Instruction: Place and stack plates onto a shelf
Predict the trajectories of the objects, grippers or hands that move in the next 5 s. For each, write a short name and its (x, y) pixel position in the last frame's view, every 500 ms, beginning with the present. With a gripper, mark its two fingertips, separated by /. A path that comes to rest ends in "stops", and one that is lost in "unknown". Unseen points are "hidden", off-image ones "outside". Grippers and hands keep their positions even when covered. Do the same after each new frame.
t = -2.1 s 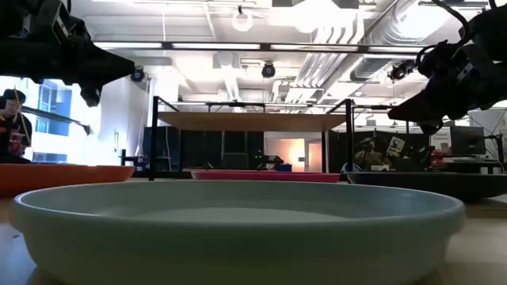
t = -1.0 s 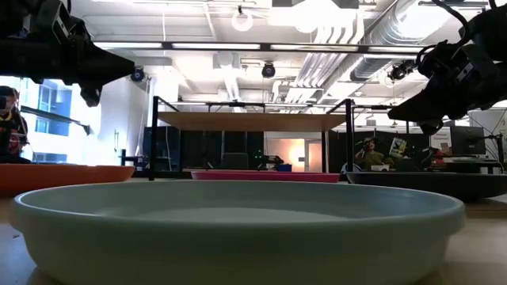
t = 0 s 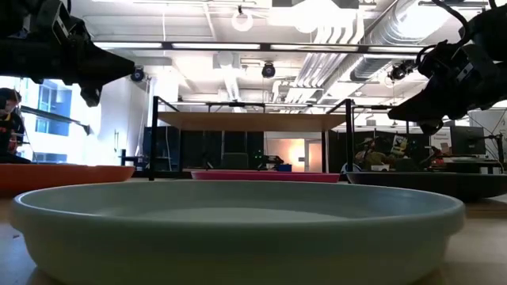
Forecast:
pink plate: (265, 177) (265, 177) (265, 177) (265, 177) (265, 177) (265, 177) (265, 177) (265, 177) (265, 177) (265, 177) (274, 154)
robot's left gripper: (136, 70)/(136, 67) (136, 70)/(136, 67) (136, 70)/(136, 67) (136, 70)/(136, 67) (136, 54)/(136, 51) (130, 13)/(128, 9) (152, 14)/(154, 2) (154, 8)/outside (158, 12)/outside stops
robot's right gripper: (390, 116)/(390, 116) (390, 116)/(390, 116) (390, 116)/(390, 116) (386, 35)/(386, 36) outside outside (323, 6)/(323, 17) (329, 119)/(343, 130) (305, 175)/(322, 179) (316, 180)/(319, 180) (314, 157)/(314, 157)

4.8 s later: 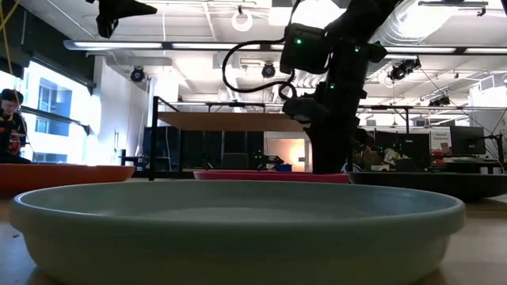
pink plate: (272, 177) (276, 120) (264, 55) (286, 97) (297, 105) stops
robot's left gripper: (158, 11)/outside (158, 11)/outside (158, 10)/outside (158, 10)/outside (158, 10)/outside (158, 11)/outside (158, 11)/outside (158, 14)/outside (159, 4)/outside (160, 3)/outside (119, 20)/outside
robot's right gripper: (318, 179)/(318, 179) (308, 105)/(308, 105) (297, 67)/(297, 67) (313, 90)/(313, 90) (324, 108)/(324, 108) (323, 107)/(325, 108) (320, 97)/(328, 102) (310, 36)/(314, 45) outside/(330, 5) stops

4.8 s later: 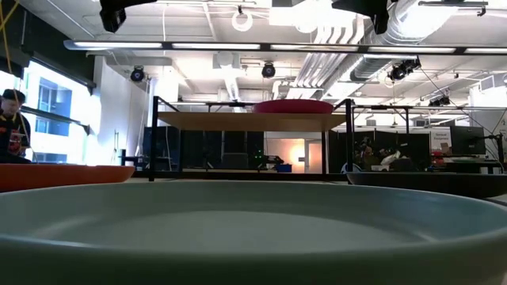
orange plate: (52, 179) (52, 179) (52, 179) (51, 178) (48, 177) (50, 168) (91, 122) (186, 55) (210, 62) (205, 92) (212, 101)
robot's left gripper: (159, 0)/outside (44, 56)/(33, 35) outside outside outside outside (52, 97)/(52, 97) (166, 14)/(166, 14) (198, 50)/(198, 50) (196, 90)/(196, 90) (200, 96)/(200, 97)
robot's right gripper: outside/(332, 5) outside/(333, 11) outside/(334, 15) (333, 2)/(335, 19) (333, 3)/(335, 20) (333, 3)/(335, 20) (333, 4)/(335, 20) (335, 10)/(337, 26) (335, 13)/(338, 28) stops

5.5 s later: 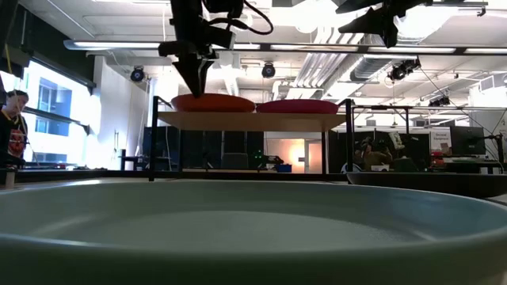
black plate: (434, 185) (434, 185) (434, 185) (434, 185) (434, 185) (434, 185) (434, 185) (434, 185) (434, 185) (433, 185) (431, 169)
robot's left gripper: (201, 96)/(198, 97) (203, 56)/(204, 53) (221, 3)/outside outside outside outside outside stops
robot's right gripper: (336, 14)/(338, 29) (335, 14)/(338, 29) (335, 7)/(336, 23) (334, 2)/(335, 18) (334, 2)/(335, 18) (339, 6)/(340, 26) (486, 126)/outside (490, 168)/outside (489, 180)/outside (497, 182)/(498, 182) (478, 152)/(478, 152)

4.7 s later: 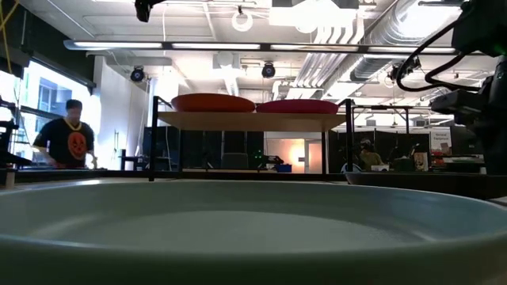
black plate: (433, 185) (429, 158) (385, 139) (341, 119) (296, 100) (291, 129) (285, 158) (283, 176) (285, 177) (285, 178) (278, 175)
robot's right gripper: (495, 181)/(495, 181) (473, 131)/(474, 131) (444, 66)/(444, 66) (359, 28)/(359, 28) (323, 38)/(323, 38) (323, 37)/(323, 37) (345, 25)/(345, 25) (361, 65)/(363, 69) (330, 23)/(335, 42) (355, 140)/(365, 147) (344, 160)/(357, 167)

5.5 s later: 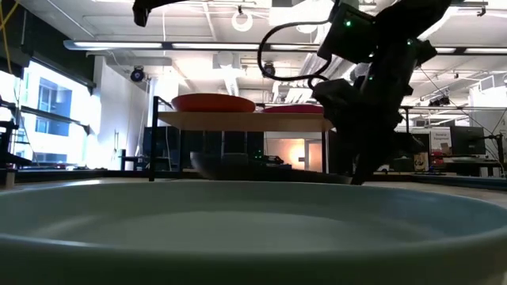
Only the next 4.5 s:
black plate: (271, 172) (266, 176) (267, 178) (278, 171) (294, 93) (305, 13) (298, 15) (295, 63) (302, 98) (301, 101)
pale green plate: (242, 240) (242, 240) (242, 240) (243, 245) (244, 249) stops
robot's right gripper: (340, 176)/(354, 184) (329, 171)/(343, 181) (321, 180)/(335, 189) (336, 186)/(336, 186) (326, 102)/(326, 102) (334, 37)/(334, 37) (319, 37)/(319, 37) (324, 66)/(324, 66) (332, 94)/(332, 94) (325, 99)/(325, 99)

